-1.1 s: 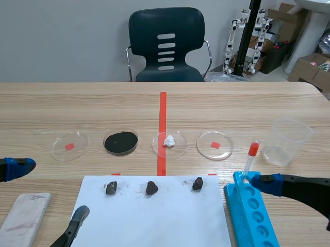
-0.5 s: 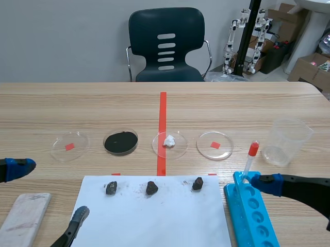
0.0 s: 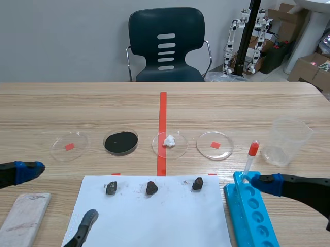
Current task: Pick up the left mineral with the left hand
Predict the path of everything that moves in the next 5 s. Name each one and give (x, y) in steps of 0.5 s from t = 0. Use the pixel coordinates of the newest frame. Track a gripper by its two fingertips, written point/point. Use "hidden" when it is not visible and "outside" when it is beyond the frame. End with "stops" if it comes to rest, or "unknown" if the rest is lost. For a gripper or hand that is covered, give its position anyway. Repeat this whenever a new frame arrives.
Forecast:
dark gray mineral: (111, 188) (111, 188) hidden hidden (111, 188) (111, 188) hidden hidden hidden hidden (67, 158)
robot's left gripper: (42, 171)/(87, 207) (68, 171)/(108, 185) (77, 178)/(113, 181) (83, 179)/(119, 178) (92, 186)/(125, 185) (93, 187)/(120, 186) (100, 186)/(113, 186) (103, 185)/(110, 185) (101, 157)/(108, 157) (72, 125)/(80, 126) (60, 159)/(70, 165)

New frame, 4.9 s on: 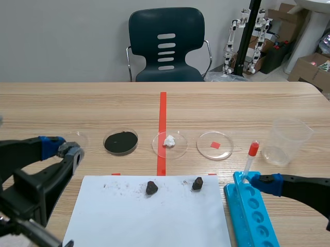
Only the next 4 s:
dark gray mineral: (68, 150) (62, 189) stops
robot's left gripper: (64, 145)/(74, 151) (59, 182)/(69, 190) (59, 179)/(69, 187) (59, 179)/(69, 187) (59, 179)/(69, 187) (59, 179)/(69, 187) (61, 181)/(71, 189) stops

